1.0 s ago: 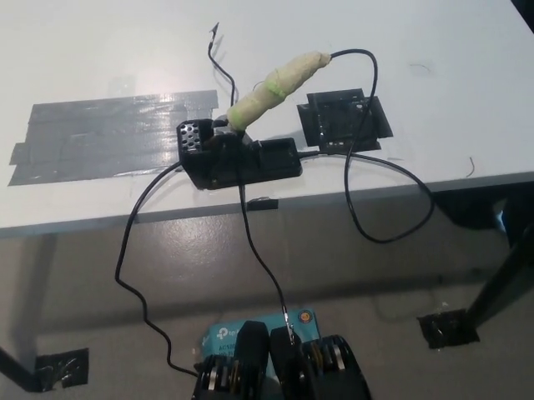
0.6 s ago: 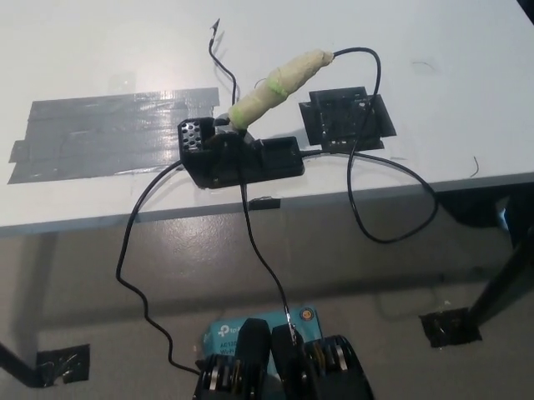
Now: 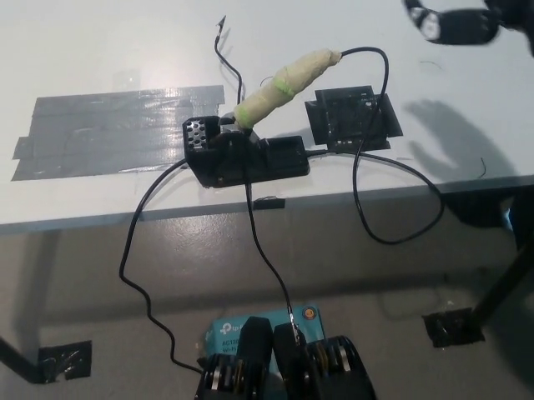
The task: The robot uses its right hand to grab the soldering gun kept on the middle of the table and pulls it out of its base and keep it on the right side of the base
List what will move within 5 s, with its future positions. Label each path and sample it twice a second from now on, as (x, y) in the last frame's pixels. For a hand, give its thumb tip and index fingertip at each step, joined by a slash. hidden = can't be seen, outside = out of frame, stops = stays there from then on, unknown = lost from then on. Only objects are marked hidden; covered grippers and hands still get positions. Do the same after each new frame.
soldering iron with yellow taped handle: (276, 88) (276, 88) (276, 88) (276, 91) (281, 95) (287, 97) (294, 92) (306, 78) (332, 33) (375, 14) (385, 110)
right black robot hand: (409, 2)/(417, 0) (350, 4)/(338, 0) (325, 56)/(293, 4) (308, 92)/(273, 55) (305, 106)/(267, 71) (308, 106)/(275, 69) (316, 102)/(297, 74) (335, 88)/(320, 54) (361, 46)/(348, 19) (400, 31)/(390, 0) (405, 127)/(403, 95)

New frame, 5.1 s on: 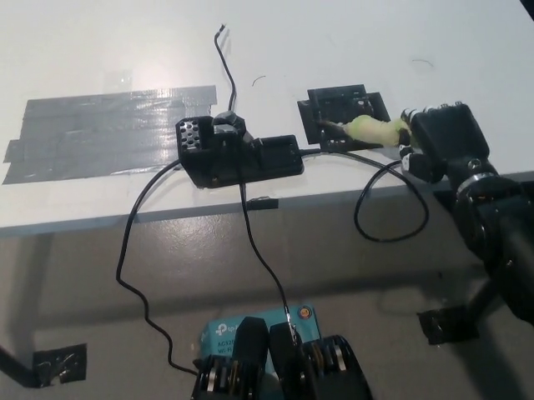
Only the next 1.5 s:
soldering iron with yellow taped handle: (385, 133) (389, 144) (392, 149) (392, 149)
right black robot hand: (404, 150)/(404, 119) (408, 161)/(406, 119) (426, 156)/(437, 79) outside

